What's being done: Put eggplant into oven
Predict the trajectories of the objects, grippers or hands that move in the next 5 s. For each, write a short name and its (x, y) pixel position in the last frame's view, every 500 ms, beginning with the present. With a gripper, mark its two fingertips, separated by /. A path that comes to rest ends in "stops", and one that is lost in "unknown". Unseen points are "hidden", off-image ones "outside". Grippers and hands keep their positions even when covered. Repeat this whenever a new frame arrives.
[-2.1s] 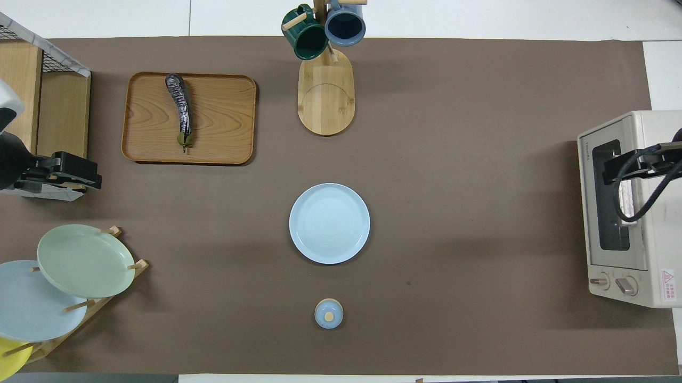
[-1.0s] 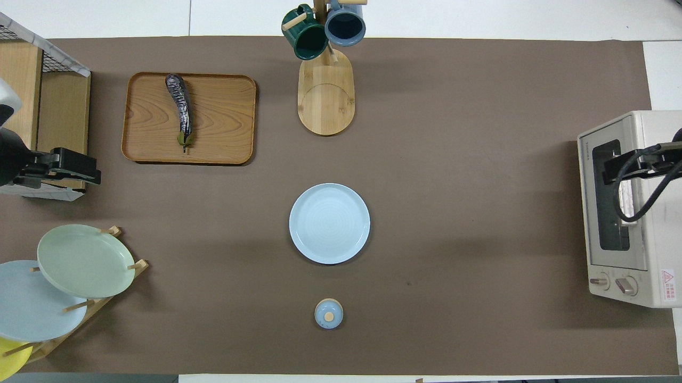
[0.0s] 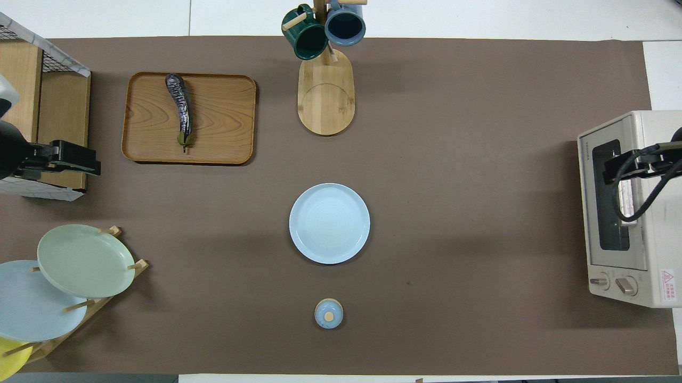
purple eggplant: (181, 110) (181, 110) (181, 110) (181, 110) (181, 110) (183, 110) (182, 107) (202, 125) (278, 182) (328, 223) (332, 227)
oven door with glass window: (612, 195) (612, 195) (612, 195) (612, 195) (606, 195) (582, 195) (561, 197) (553, 199) stops
robot's left gripper: (93, 167)/(37, 171) (104, 159)/(51, 164) (134, 114)/(89, 119) (176, 110)/(139, 112) (201, 111)/(167, 112) (202, 114)/(175, 115) (192, 113)/(182, 114) (196, 126)/(184, 128) (294, 185)/(281, 187) (344, 237)/(333, 238) (342, 226)/(331, 227)
robot's right gripper: (663, 173)/(609, 177) (628, 170)/(620, 171) (615, 176)/(614, 176) (624, 186)/(624, 186) (623, 190)/(623, 190) (567, 191)/(567, 191) (529, 192)/(528, 192) (511, 193)/(511, 193) (477, 178)/(476, 178) (467, 180)/(441, 177) (463, 184)/(423, 182)

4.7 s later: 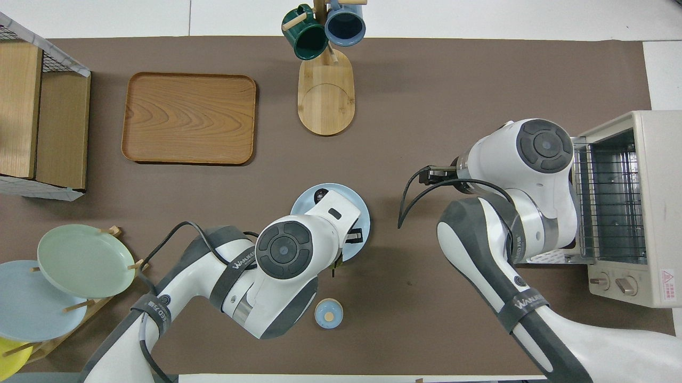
purple eggplant: (331, 228) (332, 226) (332, 224) (332, 224) hidden (331, 225) (328, 226) (357, 212) (450, 186) (522, 178) hidden
light blue plate: (329, 222) (329, 222) (329, 222) (329, 222) (329, 222) (329, 223) (326, 224) (361, 211) (451, 185) (520, 178) hidden
robot's left gripper: (342, 234)/(331, 235) (341, 225)/(331, 226) (345, 217)/(320, 221) (317, 178)/(275, 186) (247, 147)/(201, 155) (179, 146)/(131, 151) (138, 157)/(86, 160) (109, 169)/(53, 170) (101, 171)/(44, 172) (101, 173)/(44, 174) (98, 176)/(41, 178)
robot's right gripper: (464, 183)/(428, 181) (463, 184)/(423, 182) (463, 184)/(423, 182) (429, 181)/(388, 184) (325, 212)/(284, 217) (306, 224)/(271, 229) (297, 236)/(289, 238) (319, 226)/(318, 227) (408, 183)/(407, 183) (512, 188)/(510, 189) (553, 195)/(552, 195)

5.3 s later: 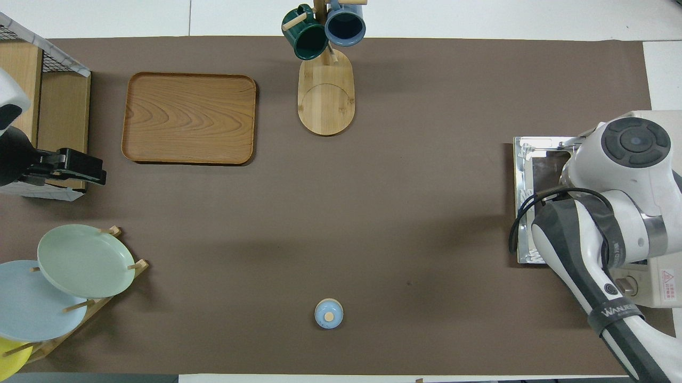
light blue plate: hidden hidden (605, 195) (605, 195) (605, 195) (614, 195) (629, 195) (640, 195) stops
oven door with glass window: (551, 200) (551, 200) (551, 200) (551, 200) (551, 200) (559, 198) (583, 196) (610, 195) stops
robot's right gripper: (567, 198)/(565, 199) (570, 200)/(554, 204) (518, 186)/(518, 186) (500, 192)/(500, 192) (511, 192)/(510, 192) (520, 187)/(519, 187) (581, 177)/(580, 177) (621, 178)/(620, 178) (639, 167)/(636, 168) (650, 169)/(605, 178) (654, 163)/(594, 175)

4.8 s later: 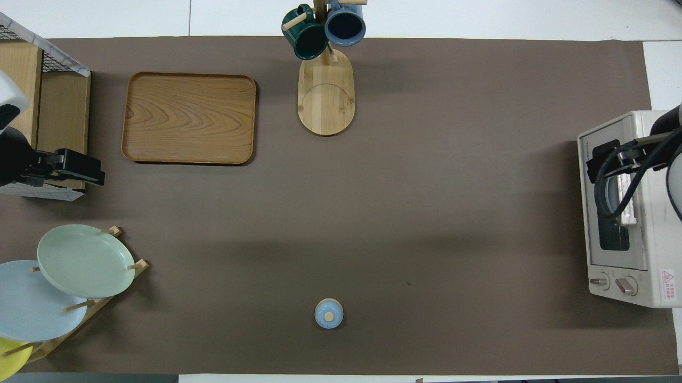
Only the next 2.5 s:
robot's right gripper: (654, 164)/(595, 176) (650, 166)/(594, 173) (663, 174)/(605, 179) (664, 174)/(606, 180) (666, 180)/(608, 186) (672, 176)/(612, 181)

